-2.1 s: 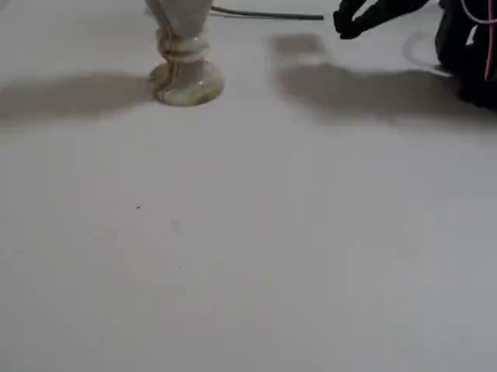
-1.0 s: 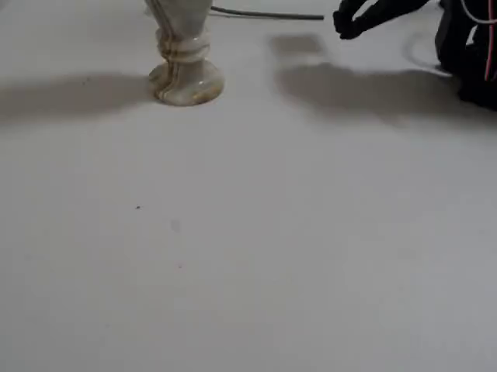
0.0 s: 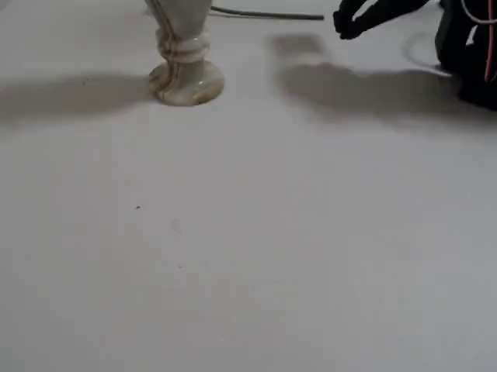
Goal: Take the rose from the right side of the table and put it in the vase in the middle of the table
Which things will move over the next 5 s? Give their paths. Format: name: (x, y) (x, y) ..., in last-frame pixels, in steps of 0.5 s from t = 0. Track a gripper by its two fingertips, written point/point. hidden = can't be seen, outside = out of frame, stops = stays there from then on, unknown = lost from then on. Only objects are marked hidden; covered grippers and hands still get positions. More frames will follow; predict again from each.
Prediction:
red rose with green stem: (231, 7) (231, 7) (231, 7) (231, 7) (232, 7) (232, 8) (232, 8) (237, 12) (231, 16) (224, 16) (223, 20)
black robot gripper: (342, 37)/(338, 31) (342, 38)/(338, 32) (342, 38)/(338, 32) outside outside outside (207, 26)/(193, 9) (214, 26)/(200, 14) (213, 33)/(203, 25) (211, 35)/(205, 30) (210, 37)/(205, 31)

